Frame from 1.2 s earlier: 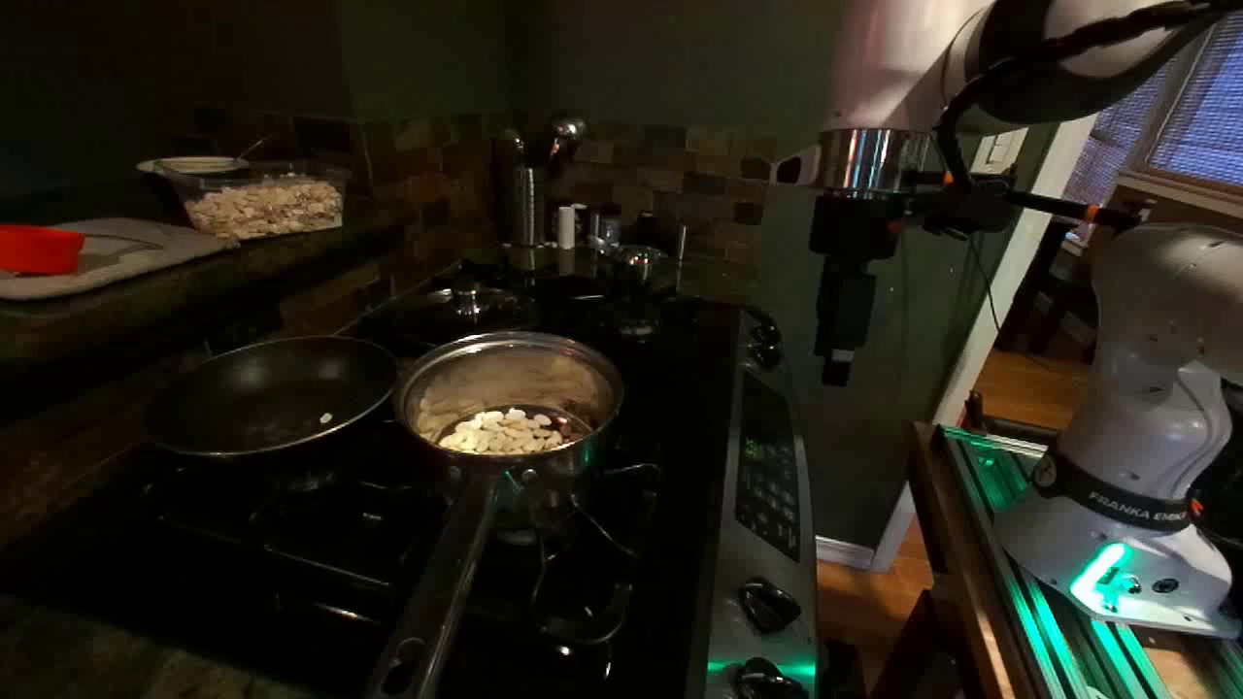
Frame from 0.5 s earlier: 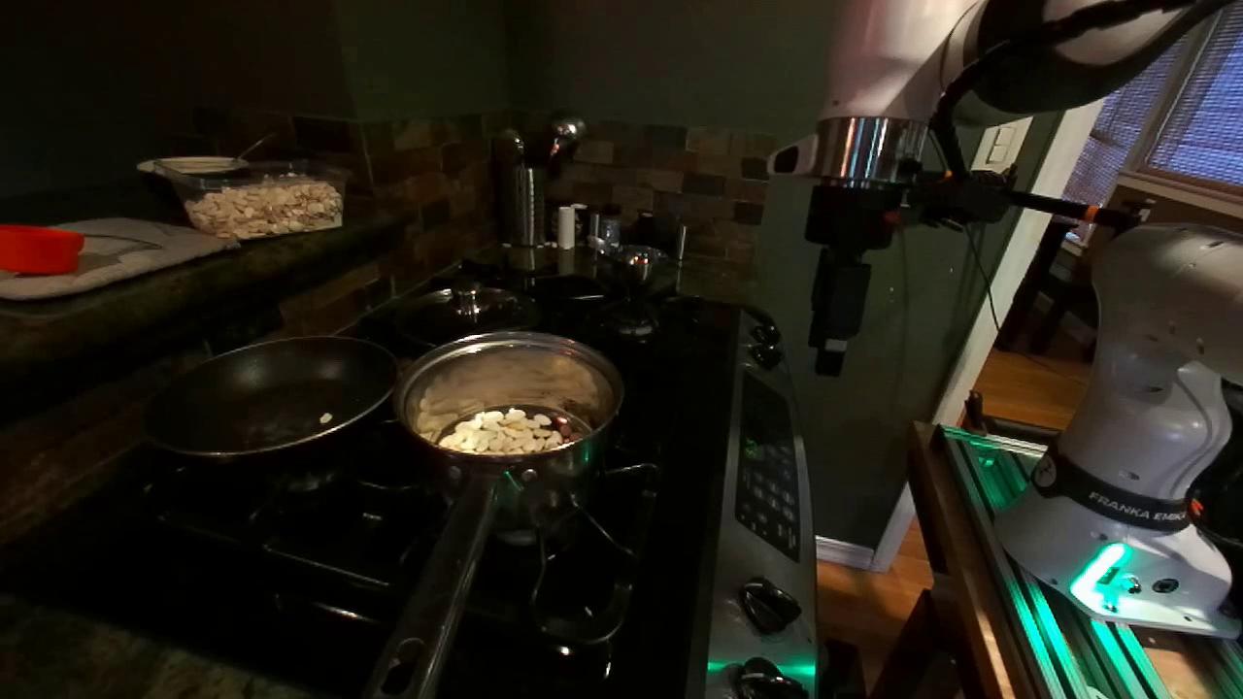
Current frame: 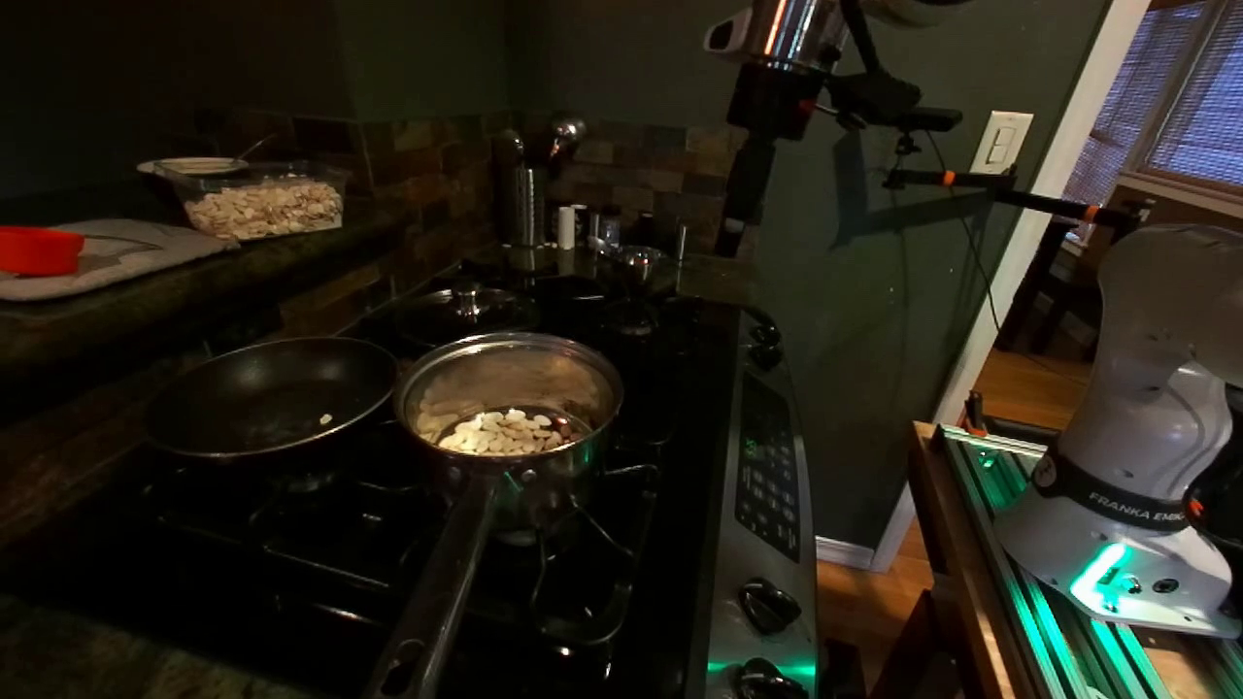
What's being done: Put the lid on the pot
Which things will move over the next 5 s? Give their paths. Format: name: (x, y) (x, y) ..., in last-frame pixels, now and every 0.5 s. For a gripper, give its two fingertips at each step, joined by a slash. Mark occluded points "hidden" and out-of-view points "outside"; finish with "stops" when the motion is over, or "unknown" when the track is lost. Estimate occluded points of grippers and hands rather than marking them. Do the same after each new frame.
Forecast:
glass lid with metal knob: (466, 317) (466, 317) (466, 317) (466, 317) (466, 317) (466, 317) (467, 317) (471, 317) (476, 317) (475, 315) (462, 287)
black robot gripper: (723, 256)/(734, 245) (575, 241)/(595, 233) (462, 274)/(489, 260) (462, 269)/(484, 256) (454, 279)/(472, 264) (443, 298)/(459, 280) (446, 309)/(465, 290) (460, 310)/(476, 295) (472, 307)/(480, 297) (471, 305)/(479, 295) (456, 270)/(466, 260)

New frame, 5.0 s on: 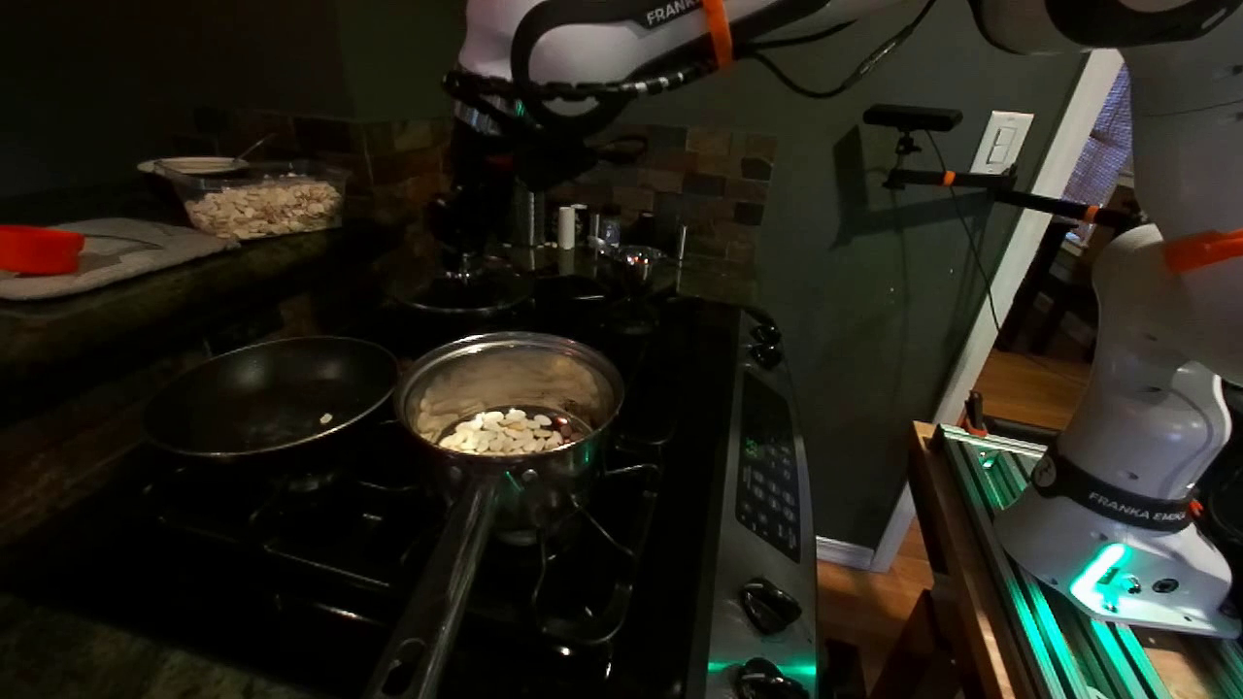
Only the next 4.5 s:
glass lid with metal knob: (462, 287) (417, 258) (372, 292) (327, 331) (282, 369) (274, 387) stops
black robot gripper: (456, 270)/(466, 260) (413, 243)/(424, 233) (367, 275)/(379, 264) (321, 312)/(334, 300) (276, 349)/(289, 336) (266, 371)/(282, 357) (258, 377)/(286, 355) (277, 326)/(316, 300) (368, 254)/(399, 237) (427, 217)/(454, 206)

